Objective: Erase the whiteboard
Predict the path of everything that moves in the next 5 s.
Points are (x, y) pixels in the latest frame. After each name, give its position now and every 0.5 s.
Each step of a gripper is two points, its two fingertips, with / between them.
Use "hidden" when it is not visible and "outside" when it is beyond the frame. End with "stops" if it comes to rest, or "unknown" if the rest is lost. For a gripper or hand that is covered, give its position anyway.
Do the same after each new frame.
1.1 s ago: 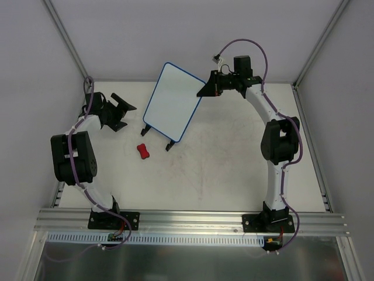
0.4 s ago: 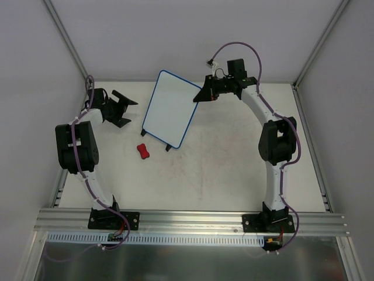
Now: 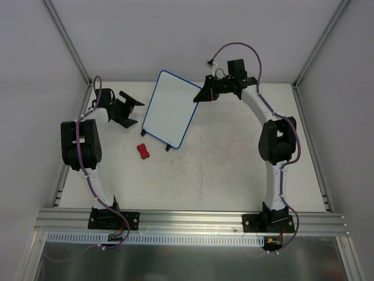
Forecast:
robot's left gripper: (137, 120)/(143, 104) (137, 119)/(143, 103) (137, 119)/(143, 103) (137, 119)/(143, 103) (137, 119)/(143, 102) (137, 119)/(143, 102) (137, 120)/(143, 104) (134, 120)/(140, 103) (128, 131)/(136, 115) (126, 148)/(138, 139) (128, 158)/(142, 154)
robot's right gripper: (194, 101)/(195, 101) (194, 101)/(195, 101) (194, 102)/(195, 102) (195, 105)/(196, 104) (194, 107)/(197, 106) (194, 107)/(197, 105) (193, 109)/(199, 105) (197, 108)/(204, 105) (212, 105)/(223, 101) (223, 145)/(237, 141) (229, 162)/(244, 160)

